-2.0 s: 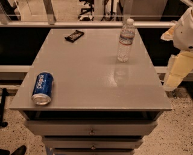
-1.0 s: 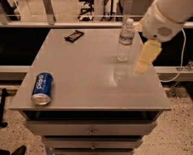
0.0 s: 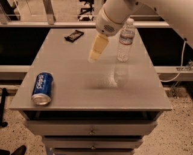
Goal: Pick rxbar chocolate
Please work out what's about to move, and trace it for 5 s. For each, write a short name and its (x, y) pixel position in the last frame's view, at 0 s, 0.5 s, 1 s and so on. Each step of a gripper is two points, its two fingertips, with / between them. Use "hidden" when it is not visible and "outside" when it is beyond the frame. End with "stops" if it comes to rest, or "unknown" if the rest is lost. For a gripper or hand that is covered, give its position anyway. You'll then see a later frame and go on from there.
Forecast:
black rxbar chocolate bar: (74, 36) (74, 36) (74, 36) (74, 36) (74, 36) (74, 36) (74, 36) (74, 36) (71, 37) (74, 35) (79, 32)
robot gripper: (91, 61)/(98, 24) (90, 61)/(97, 25) (83, 56)/(91, 25) (75, 50)/(83, 25) (68, 46)/(77, 24) (66, 46)/(76, 26) (65, 45)/(75, 27) (67, 43)/(75, 29) (67, 42)/(73, 32) (70, 38)/(73, 32) (72, 29)/(74, 26)

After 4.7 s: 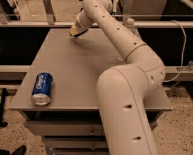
black rxbar chocolate bar: (79, 32) (79, 32) (79, 32) (79, 32) (79, 32) (79, 32) (79, 32) (79, 32) (79, 32) (80, 32) (79, 27)
robot gripper: (72, 34)/(74, 31) (72, 26)/(73, 24) (72, 26)/(74, 22) (69, 29)/(75, 20) (66, 33)/(75, 20) (63, 37)/(75, 20) (62, 38)/(75, 22) (64, 38)/(76, 24) (67, 37)/(77, 26) (74, 35)/(78, 30) (74, 29)/(76, 26)

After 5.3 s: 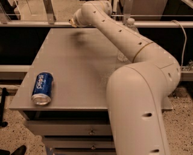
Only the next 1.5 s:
black rxbar chocolate bar: (78, 22) (75, 18) (76, 15) (74, 11)
robot gripper: (72, 24)/(74, 21) (70, 19)/(72, 16) (72, 15)/(73, 12) (70, 10)/(71, 7)

